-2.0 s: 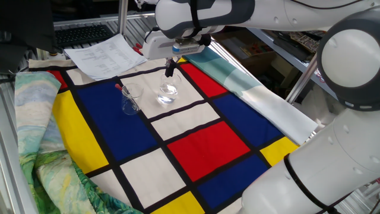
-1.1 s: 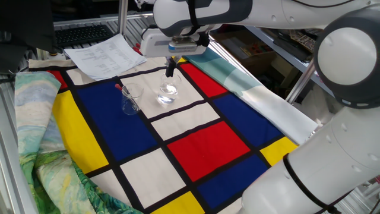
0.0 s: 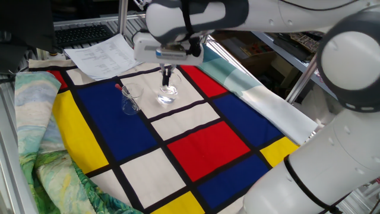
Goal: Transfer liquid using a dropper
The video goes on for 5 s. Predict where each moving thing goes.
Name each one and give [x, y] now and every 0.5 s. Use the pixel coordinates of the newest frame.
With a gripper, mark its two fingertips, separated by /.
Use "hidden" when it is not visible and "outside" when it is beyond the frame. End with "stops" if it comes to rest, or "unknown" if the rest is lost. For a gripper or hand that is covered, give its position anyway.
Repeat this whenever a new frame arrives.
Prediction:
gripper: [166, 87]/[166, 87] [168, 92]/[168, 92] [170, 95]/[170, 95] [170, 95]/[170, 95] [169, 95]/[169, 95] [156, 89]/[156, 89] [140, 81]/[140, 81] [137, 79]/[137, 79] [137, 79]/[137, 79] [136, 80]/[136, 80] [126, 76]/[126, 76]

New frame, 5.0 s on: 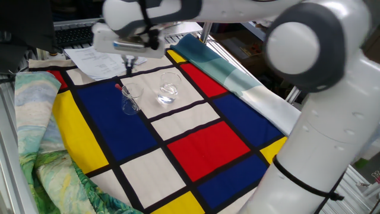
gripper: [127, 76]/[127, 76] [115, 77]/[115, 77] [114, 79]/[114, 79] [114, 80]/[114, 80] [115, 81]/[115, 81] [116, 83]/[116, 83] [116, 84]/[116, 84] [116, 84]/[116, 84] [116, 84]/[116, 84] [127, 86]/[103, 82] [127, 89]/[103, 86]

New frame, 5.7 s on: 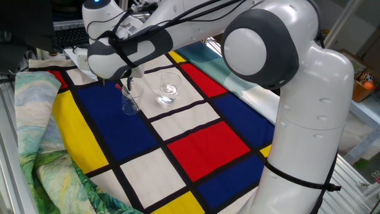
glass dropper with red bulb: [127, 97] [127, 97] [127, 97] [126, 96] [127, 93] [130, 81] [136, 70] [139, 65] [141, 63] [143, 62] [147, 60]
gripper: [128, 89]/[104, 86] [128, 89]/[104, 86] [128, 89]/[104, 86] [128, 89]/[104, 86] [118, 85]/[118, 85] [123, 72]/[123, 72] [130, 59]/[130, 59] [133, 54]/[133, 54] [136, 51]/[136, 51] [137, 52]/[137, 52] [143, 50]/[143, 50]

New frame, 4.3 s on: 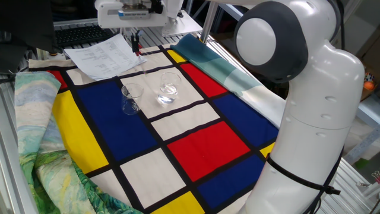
glass dropper with red bulb: [141, 62] [146, 61] [148, 59] [157, 56] [161, 56] [161, 59] [161, 61] [160, 62] [161, 62] [168, 62] [170, 65]
gripper: [136, 51]/[136, 51] [139, 52]/[139, 52] [144, 49]/[144, 49] [150, 45]/[150, 45] [156, 43]/[156, 43] [159, 48]/[159, 48] [158, 50]/[158, 50] [157, 51]/[157, 51] [158, 51]/[158, 51] [161, 51]/[161, 51] [171, 50]/[171, 50]

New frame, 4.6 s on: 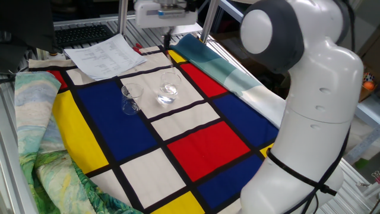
glass dropper with red bulb: [170, 62] [170, 66] [169, 70] [166, 77] [165, 79] stops
gripper: [166, 50]/[166, 50] [171, 51]/[171, 51] [168, 60]/[168, 60] [164, 66]/[164, 66] [168, 71]/[168, 71] [168, 72]/[168, 72] [169, 73]/[169, 73] [169, 73]/[169, 73] [169, 73]/[169, 73] [179, 73]/[159, 71] [181, 64]/[161, 66]

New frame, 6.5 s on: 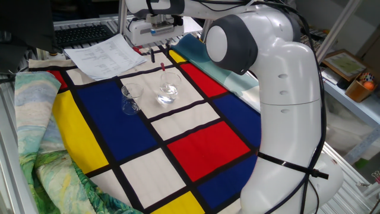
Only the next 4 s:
glass dropper with red bulb: [166, 80] [166, 80] [166, 80] [167, 82] [170, 89] stops
gripper: [171, 57]/[152, 62] [171, 57]/[152, 62] [163, 59]/[159, 61] [163, 66]/[163, 66] [165, 67]/[165, 67] [166, 64]/[166, 64] [167, 64]/[167, 64] [167, 65]/[167, 65] [170, 69]/[170, 69]

